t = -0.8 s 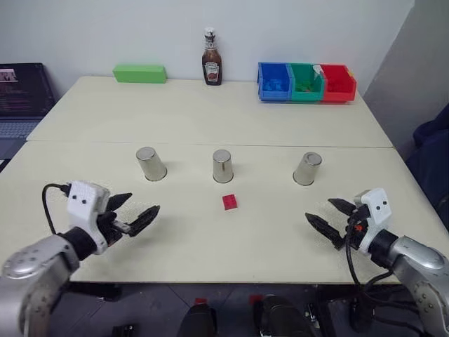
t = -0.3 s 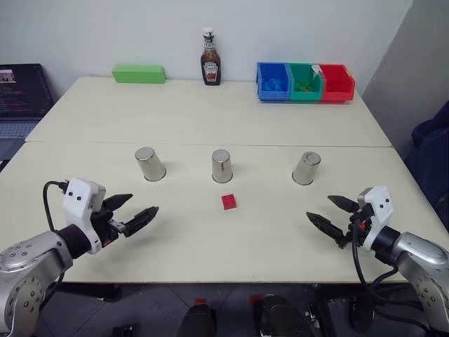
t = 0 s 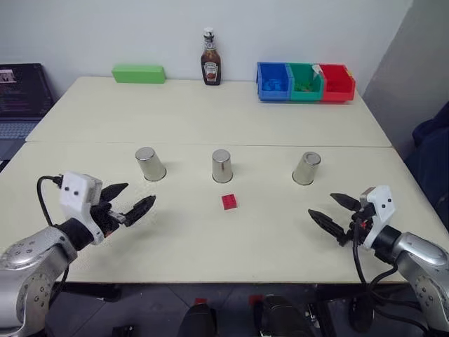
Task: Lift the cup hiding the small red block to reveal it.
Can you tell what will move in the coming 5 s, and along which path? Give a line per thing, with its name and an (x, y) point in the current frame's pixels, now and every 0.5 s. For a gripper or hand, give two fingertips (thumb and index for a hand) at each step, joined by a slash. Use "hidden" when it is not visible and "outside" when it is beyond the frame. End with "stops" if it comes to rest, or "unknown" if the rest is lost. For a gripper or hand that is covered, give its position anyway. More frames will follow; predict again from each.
steel cup: (222, 166) (222, 166) (222, 166) (227, 173) (230, 196) (228, 174) hidden (300, 172) stops
steel cup: (307, 168) (307, 168) (307, 168) (307, 168) (307, 168) (307, 168) (245, 169) (223, 165) stops
left gripper: (128, 184)/(156, 196) (142, 184)/(169, 200) (146, 186)/(173, 203) (145, 190)/(170, 206) (145, 190)/(170, 206) (147, 191)/(172, 207) (147, 190)/(172, 206) (152, 191)/(176, 207) (160, 192)/(182, 209) (182, 194)/(198, 221) (186, 194)/(201, 222)
right gripper: (308, 209)/(330, 194) (302, 210)/(323, 188) (295, 216)/(315, 192) (295, 215)/(314, 192) (295, 214)/(315, 191) (293, 208)/(314, 186) (293, 208)/(314, 186) (294, 211)/(315, 188) (297, 211)/(318, 191) (299, 197)/(321, 182) (295, 186)/(317, 174)
hand on the left: outside outside (246, 153)/(215, 144) (239, 180)/(214, 180) (242, 201)/(219, 206) (239, 180)/(217, 180) (281, 167)/(260, 165) outside (361, 136)/(354, 131) outside outside
hand on the right: outside outside outside outside outside (314, 152)/(299, 164) (250, 155)/(235, 164) (224, 152)/(209, 159) (381, 143)/(386, 161) outside outside

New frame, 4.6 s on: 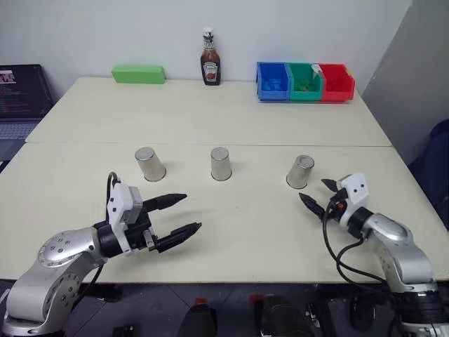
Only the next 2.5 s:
steel cup: (300, 172) (300, 171) (300, 171) (309, 168) (332, 176) (330, 189)
right gripper: (299, 193)/(321, 180) (294, 184)/(316, 173) (290, 175)/(311, 166) (296, 169)/(318, 162) (318, 176)/(342, 170) (316, 187)/(340, 183)

